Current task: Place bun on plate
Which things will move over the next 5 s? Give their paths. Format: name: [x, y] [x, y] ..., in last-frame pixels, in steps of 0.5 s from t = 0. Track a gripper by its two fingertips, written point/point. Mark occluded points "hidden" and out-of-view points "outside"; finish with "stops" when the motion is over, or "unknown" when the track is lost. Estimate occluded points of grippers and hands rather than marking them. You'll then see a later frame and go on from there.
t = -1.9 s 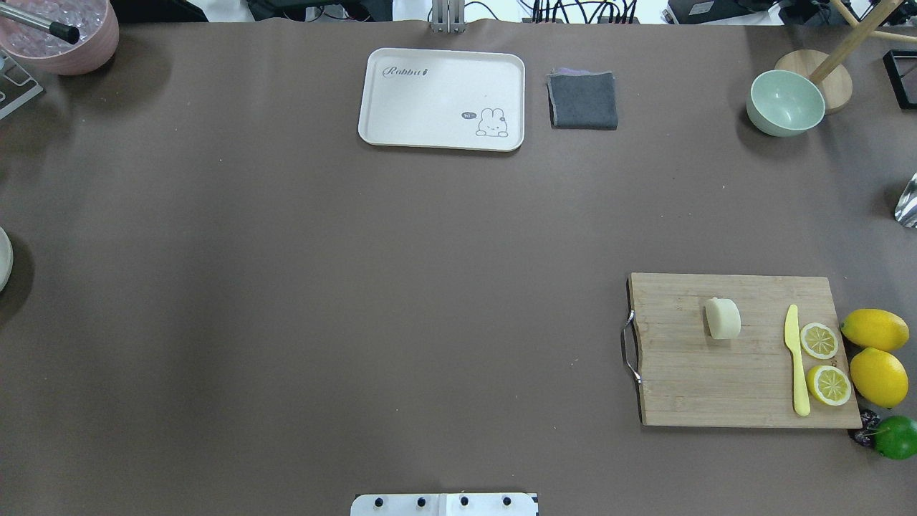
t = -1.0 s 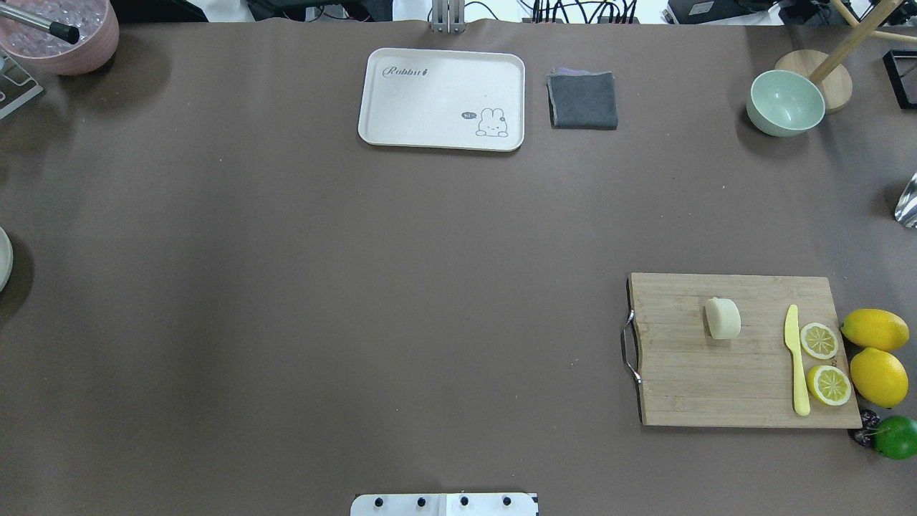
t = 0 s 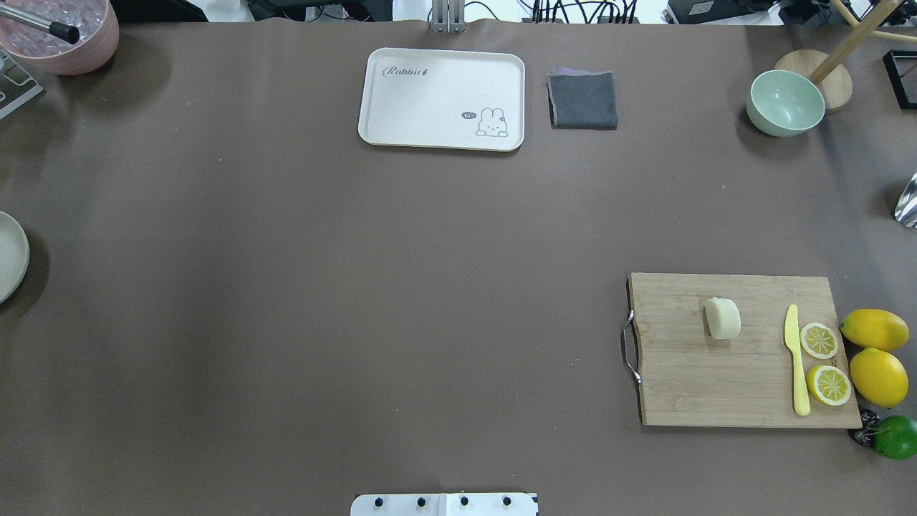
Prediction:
round white plate: [0, 257] [106, 230] [212, 204] [305, 203] [386, 227] [444, 244] [447, 248] [449, 253] stops
white steamed bun: [722, 318] [722, 318] [722, 318] [721, 319] [720, 319] [717, 320] [709, 320] [702, 320] [706, 319] [709, 318] [643, 296]
robot's left gripper: outside outside [113, 206]/[115, 205] [283, 231]/[285, 229] [357, 257]/[360, 256] [388, 269]/[390, 267] [390, 270]/[392, 269] [392, 276]/[394, 275] [391, 279]/[393, 278] [393, 285]/[395, 284] [381, 277]/[401, 267]
robot's right gripper: outside [833, 158]/[877, 140] [746, 197]/[793, 186] [729, 269]/[778, 260] [729, 309]/[779, 302] [713, 318]/[763, 312] [710, 307]/[760, 301] [695, 306]/[746, 301] [676, 323]/[724, 318] [696, 322]/[719, 320] [684, 309]/[693, 308]

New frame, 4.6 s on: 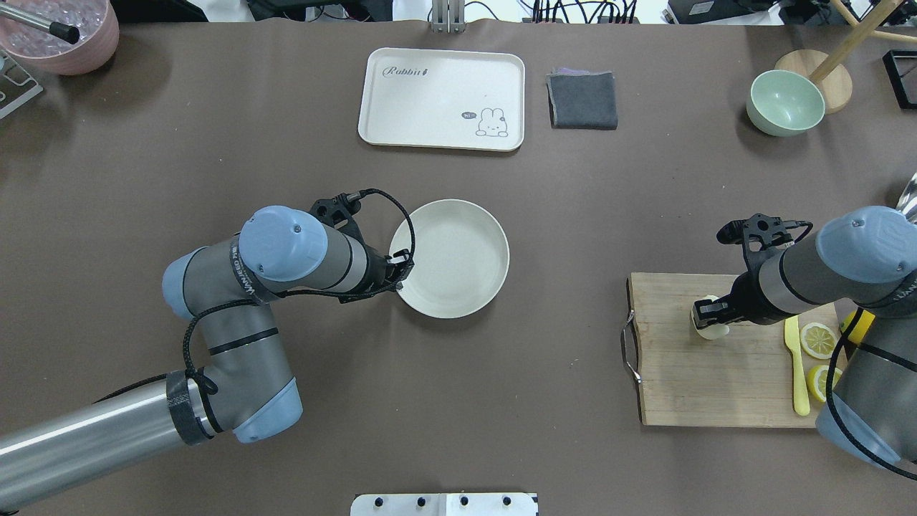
white steamed bun: [709, 318] [633, 293] [558, 268] [498, 249] [466, 246] [467, 257] stops
robot's left gripper: [393, 285]/[396, 284] [376, 275]/[400, 262] [277, 271]/[329, 251] [219, 272]/[273, 255] [215, 269]/[269, 252] [209, 258]/[263, 242] [207, 254]/[260, 238] [172, 231]/[227, 218] [41, 197]/[99, 194] outside outside
robot's right gripper: [697, 322]/[717, 320] [678, 305]/[686, 304] [566, 268]/[573, 267] [475, 240]/[481, 241] [452, 250]/[463, 251] [437, 261]/[473, 261] [429, 257]/[476, 257] [470, 205]/[522, 206] [602, 146]/[652, 142] [770, 146]/[817, 130] [905, 177]/outside

